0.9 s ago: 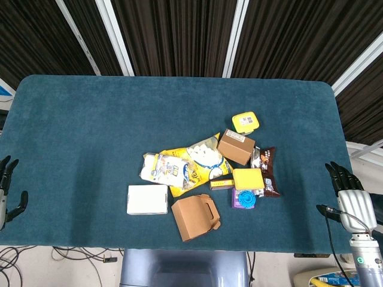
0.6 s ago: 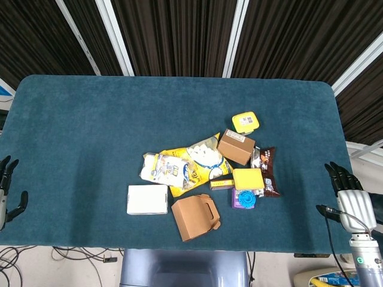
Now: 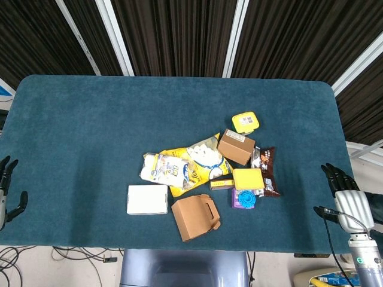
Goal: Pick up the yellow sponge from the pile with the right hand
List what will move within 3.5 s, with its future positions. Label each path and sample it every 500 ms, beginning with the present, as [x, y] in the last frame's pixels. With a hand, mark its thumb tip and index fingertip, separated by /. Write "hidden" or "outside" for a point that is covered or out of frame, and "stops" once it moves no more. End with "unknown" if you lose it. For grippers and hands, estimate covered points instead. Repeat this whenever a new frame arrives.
yellow sponge: [248, 179] [248, 179] [248, 179] [248, 179] [248, 179] [249, 180] [248, 178] [256, 175]
right robot hand: [315, 209]/[322, 166] [305, 208]/[309, 165] [274, 195]/[270, 156] [251, 194]/[241, 156] [243, 192]/[233, 159] [242, 190]/[233, 164] [241, 186]/[233, 164] [252, 185]/[243, 158]

